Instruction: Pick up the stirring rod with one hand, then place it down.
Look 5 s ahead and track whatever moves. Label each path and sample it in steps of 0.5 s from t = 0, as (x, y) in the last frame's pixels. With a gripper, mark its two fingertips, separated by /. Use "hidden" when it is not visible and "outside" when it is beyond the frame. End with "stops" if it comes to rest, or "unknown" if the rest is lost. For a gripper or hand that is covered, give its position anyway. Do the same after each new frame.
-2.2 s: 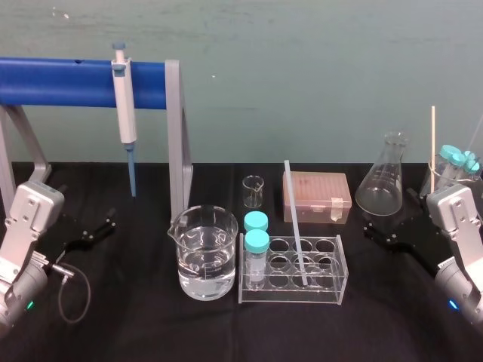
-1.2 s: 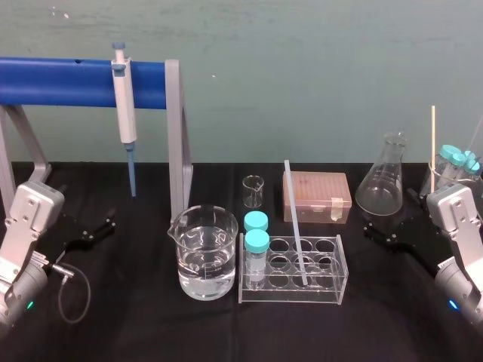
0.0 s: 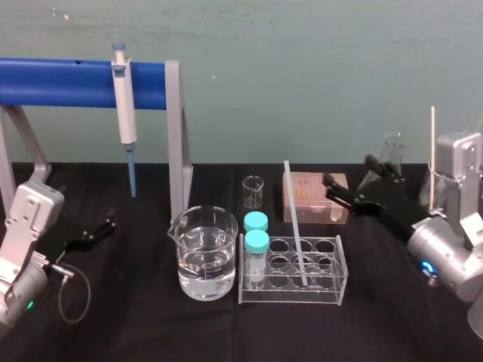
translucent white stirring rod: (296, 222) (296, 222) (296, 222) (296, 222) (296, 222) (296, 222) (296, 218) (296, 210) (308, 181) (340, 137) (360, 132)
robot's right gripper: (323, 175)/(363, 160) (278, 187)/(313, 177) (266, 192)/(301, 181) (266, 194)/(301, 183) (272, 191)/(295, 184) (281, 189)/(289, 187) (285, 187)/(288, 186) (288, 175)/(291, 173) (296, 162)/(299, 160) (340, 92)/(343, 90) (360, 102)/(364, 100)

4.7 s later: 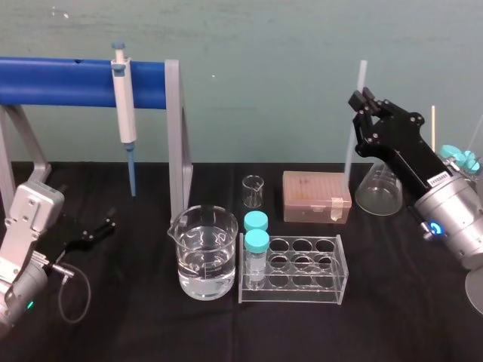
translucent white stirring rod: (355, 124) (364, 137) (362, 138) (363, 139) (364, 140) (365, 140) (365, 140) (348, 155) (324, 174) (310, 183) (306, 185)
robot's right gripper: (351, 94)/(355, 93) (361, 104)/(364, 103) (359, 106)/(362, 105) (359, 107)/(363, 106) (360, 108)/(364, 107) (361, 108)/(365, 106) (361, 107)/(364, 106) (358, 111)/(361, 110) (313, 146)/(317, 144) (306, 153)/(309, 151) (301, 153)/(304, 152)

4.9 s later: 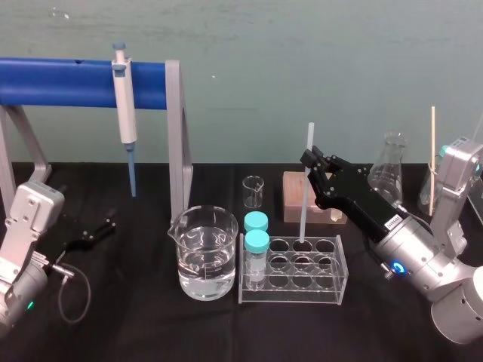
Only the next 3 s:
translucent white stirring rod: (306, 183) (304, 194) (303, 205) (303, 214) (302, 216) (296, 221) (295, 222)
robot's right gripper: (303, 153)/(306, 151) (299, 161)/(302, 159) (297, 180)/(300, 178) (297, 187)/(300, 186) (296, 187)/(301, 185) (286, 189)/(307, 180) (290, 180)/(325, 166)

